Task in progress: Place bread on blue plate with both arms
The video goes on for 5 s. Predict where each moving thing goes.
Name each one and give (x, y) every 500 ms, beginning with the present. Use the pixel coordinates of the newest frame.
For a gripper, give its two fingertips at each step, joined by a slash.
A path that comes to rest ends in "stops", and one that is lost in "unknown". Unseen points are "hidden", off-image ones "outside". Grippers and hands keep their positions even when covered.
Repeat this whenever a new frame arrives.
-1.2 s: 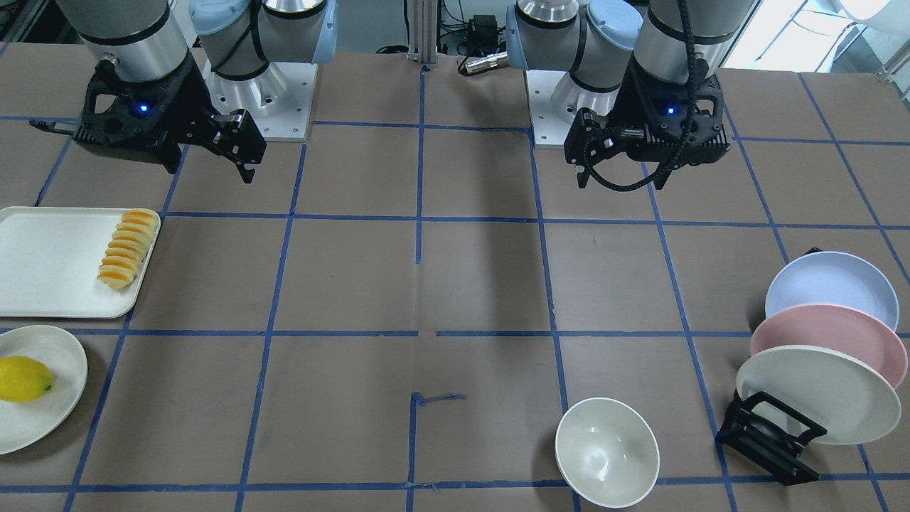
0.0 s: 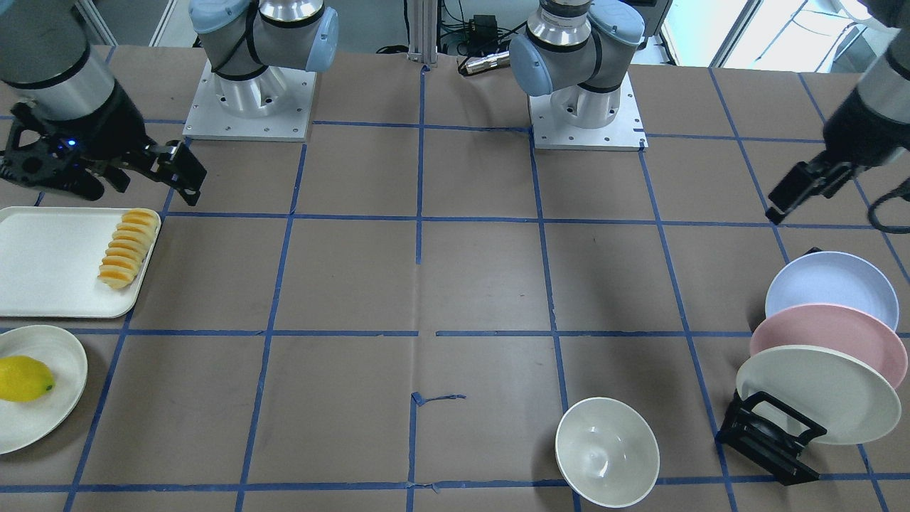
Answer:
ridged yellow bread loaf: (128, 247) (128, 247) (128, 247) (128, 247) (128, 247) (128, 247) (116, 246) (91, 241) (66, 237) (116, 249) (199, 266)
blue plate: (832, 296) (832, 296) (832, 296) (832, 296) (836, 297) (848, 286) (810, 269) (712, 256) (613, 244) (529, 269) (453, 310)
robot's left gripper: (821, 197)/(773, 221) (905, 208)/(881, 243) (897, 243)/(879, 279) (890, 251)/(871, 288) (875, 265)/(868, 282) (886, 263)/(886, 263) (871, 201)/(871, 201) (773, 177)/(773, 177) (664, 217)/(664, 217) (569, 248)/(569, 248) (500, 282)/(500, 282)
robot's right gripper: (194, 201)/(129, 189) (121, 228)/(60, 221) (114, 239)/(58, 235) (109, 257)/(59, 251) (134, 263)/(90, 258) (146, 262)/(103, 258) (134, 260)/(111, 257) (99, 255)/(91, 254) (54, 251)/(48, 250) (87, 253)/(80, 252) (192, 280)/(185, 279)

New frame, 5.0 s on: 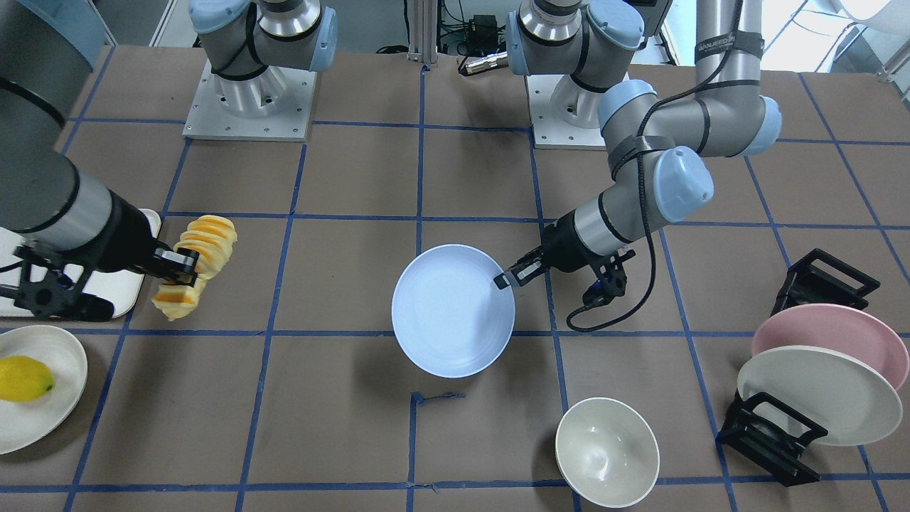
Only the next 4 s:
ridged yellow bread loaf: (196, 266) (278, 277) (340, 291) (399, 306) (425, 314) (434, 320) stops
blue plate: (454, 310) (425, 316) stops
robot's left gripper: (502, 282)/(502, 282) (469, 287)/(469, 287) (480, 296)/(476, 299) (542, 286)/(520, 312) (608, 208)/(574, 238) (659, 210)/(597, 214) (670, 215)/(602, 210) stops
robot's right gripper: (189, 279)/(182, 278) (281, 291)/(274, 290) (341, 308)/(335, 308) (394, 322)/(387, 322) (424, 320)/(417, 320) (440, 314)/(400, 313) (391, 308)/(333, 306) (266, 249)/(198, 246) (242, 186)/(171, 180)

